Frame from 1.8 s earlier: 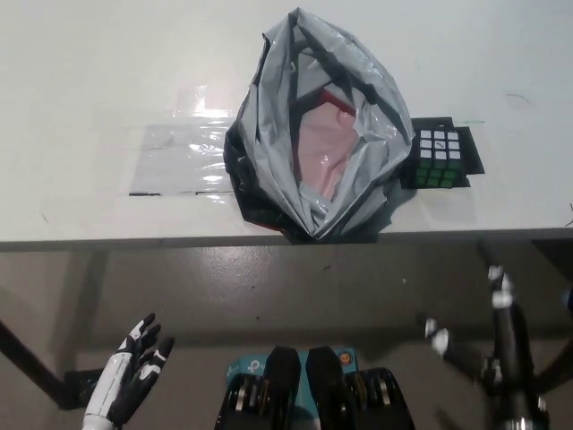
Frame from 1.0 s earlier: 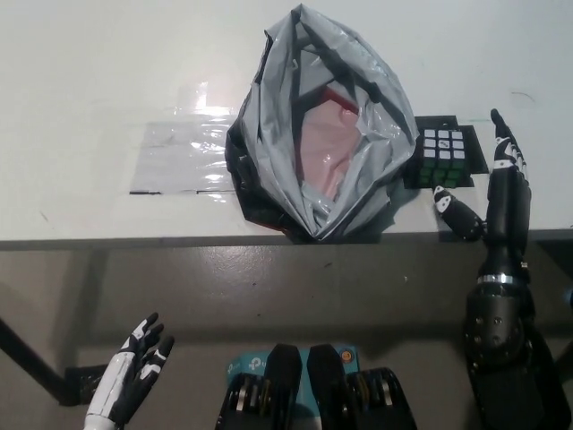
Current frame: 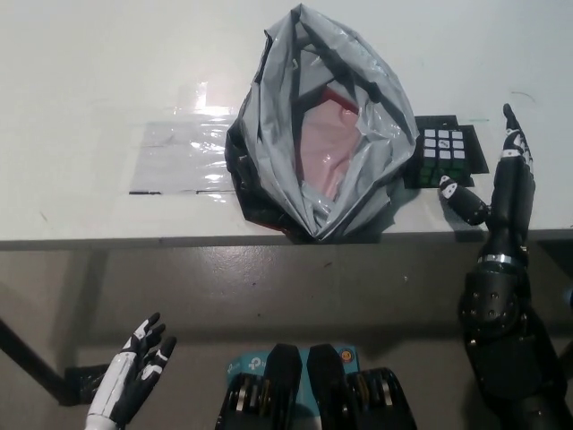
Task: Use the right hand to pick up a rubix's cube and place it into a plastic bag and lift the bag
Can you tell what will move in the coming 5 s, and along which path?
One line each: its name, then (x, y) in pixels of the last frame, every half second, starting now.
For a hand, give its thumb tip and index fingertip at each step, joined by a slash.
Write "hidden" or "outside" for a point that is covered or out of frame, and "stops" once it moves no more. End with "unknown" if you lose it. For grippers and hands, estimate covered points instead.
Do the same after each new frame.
left robot hand: (174, 339)/(158, 314) (175, 338)/(159, 314) (175, 337)/(159, 313) (176, 338)/(160, 313) (176, 337)/(160, 312) (178, 335)/(162, 309) (178, 334)/(163, 307) stops
right robot hand: (441, 175)/(507, 106) (412, 178)/(478, 97) (409, 192)/(466, 120) (408, 181)/(468, 110) (408, 181)/(470, 109) (408, 166)/(467, 91) (407, 164)/(463, 90) (407, 171)/(460, 101) (409, 168)/(461, 103) (450, 125)/(468, 115) (479, 134)/(487, 117)

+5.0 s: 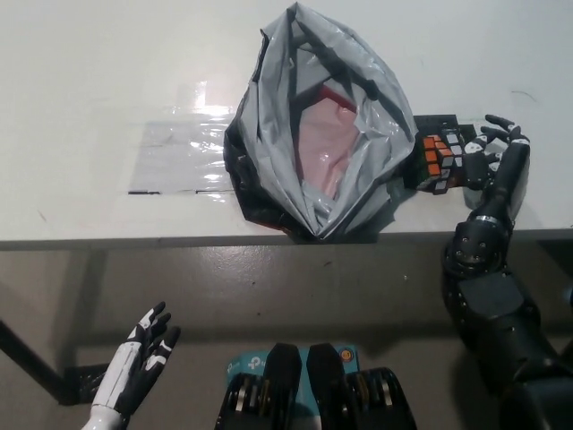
grey and black plastic bag: (319, 133) (320, 133) (318, 133) (322, 133) (334, 140) stops
left robot hand: (177, 329)/(164, 304) (178, 328)/(165, 304) (176, 327)/(165, 304) (176, 326)/(165, 302) (177, 323)/(165, 298) (177, 322)/(165, 298) (176, 320)/(165, 296) (174, 316)/(166, 293) (172, 313)/(166, 290) (172, 311)/(166, 288) (171, 307)/(165, 286)
right robot hand: (479, 134)/(487, 117) (459, 100)/(512, 69) (386, 140)/(464, 51) (380, 179)/(433, 93) (421, 179)/(483, 90) (444, 144)/(526, 40) (459, 147)/(546, 42) (462, 191)/(533, 100) (452, 196)/(515, 106) (426, 185)/(484, 96) (422, 195)/(476, 132)

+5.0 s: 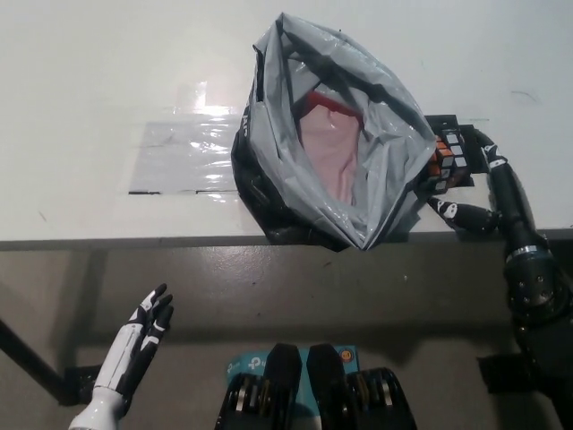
Rubik's cube: (442, 161) (440, 161) (439, 161) (439, 161) (437, 160) (437, 157) (443, 150) (461, 140) (498, 129) (524, 79) (538, 43)
left robot hand: (171, 307)/(165, 286) (173, 305)/(165, 282) (174, 302)/(166, 279) (172, 297)/(165, 274) (172, 296)/(165, 273) (173, 294)/(165, 270) (174, 285)/(166, 261) stops
right robot hand: (422, 195)/(476, 132) (418, 189)/(464, 117) (415, 184)/(453, 107) (418, 185)/(450, 121) (417, 179)/(446, 113) (416, 170)/(441, 107) (415, 153)/(438, 105) (432, 144)/(464, 110) (485, 104)/(505, 101) (506, 76)/(537, 46) (487, 37)/(528, 4)

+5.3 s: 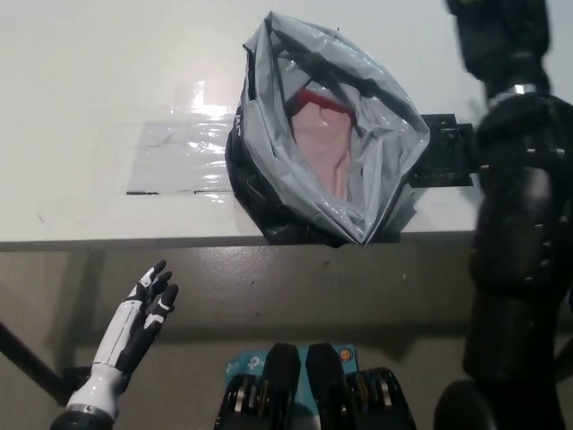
Rubik's cube: hidden (372, 22) (367, 53) (347, 82) (329, 159) (321, 158) (321, 158) (321, 158) (321, 158) (323, 157) (340, 152)
grey and black plastic bag: (326, 138) (326, 138) (326, 138) (326, 138) (326, 138) (327, 136) (327, 136) (327, 136) (327, 136) (331, 133) (347, 120)
left robot hand: (175, 287)/(164, 262) (176, 284)/(164, 258) (177, 277)/(165, 252) (181, 272)/(167, 247) (182, 270)/(168, 244) (179, 262)/(168, 238) (179, 260)/(167, 235) (181, 262)/(167, 236) stops
right robot hand: (449, 0)/(488, 0) (358, 26)/(383, 2) (341, 33)/(375, 6) (314, 53)/(360, 4) (301, 62)/(349, 0) (308, 61)/(358, 0) (343, 18)/(426, 0) (378, 46)/(442, 6) (366, 99)/(415, 35) (386, 104)/(412, 63) (418, 77)/(432, 56)

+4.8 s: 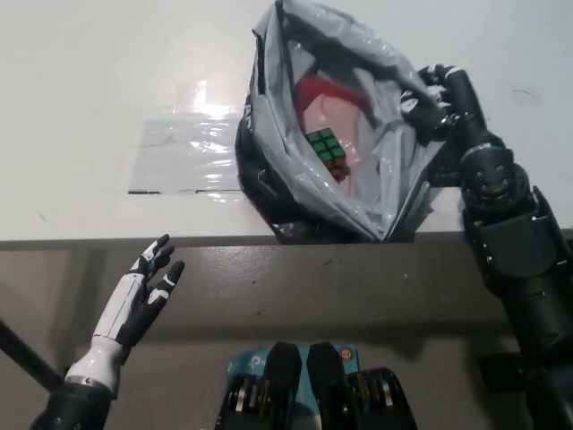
Rubik's cube: (327, 156) (360, 145) (362, 136) (360, 115) (346, 78) (322, 56) hidden hidden (282, 133) hidden hidden
grey and black plastic bag: (337, 129) (364, 107) (357, 102) (358, 70) (349, 28) (323, 8) (284, 2) (246, 24) (261, 79) (292, 109) (313, 111)
left robot hand: (181, 262)/(167, 236) (184, 265)/(167, 237) (184, 268)/(168, 241) (187, 271)/(169, 244) (189, 272)/(170, 244) (190, 267)/(171, 239) (193, 257)/(172, 225) (195, 251)/(173, 215) (197, 251)/(175, 214) (196, 257)/(176, 220) (197, 267)/(176, 228)
right robot hand: (406, 93)/(421, 72) (437, 54)/(448, 32) (441, 24)/(448, 9) outside outside outside outside outside (310, 9)/(324, 0) (314, 51)/(340, 24) (336, 63)/(363, 0)

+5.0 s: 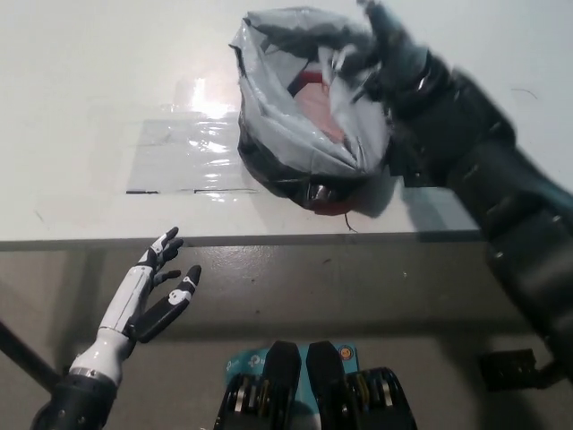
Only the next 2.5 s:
left robot hand: (197, 267)/(176, 228) (191, 276)/(176, 235) (200, 260)/(177, 223) (181, 227)/(180, 207) (181, 223)/(181, 203) (176, 271)/(174, 260)
right robot hand: (336, 63)/(363, 0) outside outside (392, 131)/(441, 2) (419, 256)/(479, 144) (422, 344)/(470, 254)

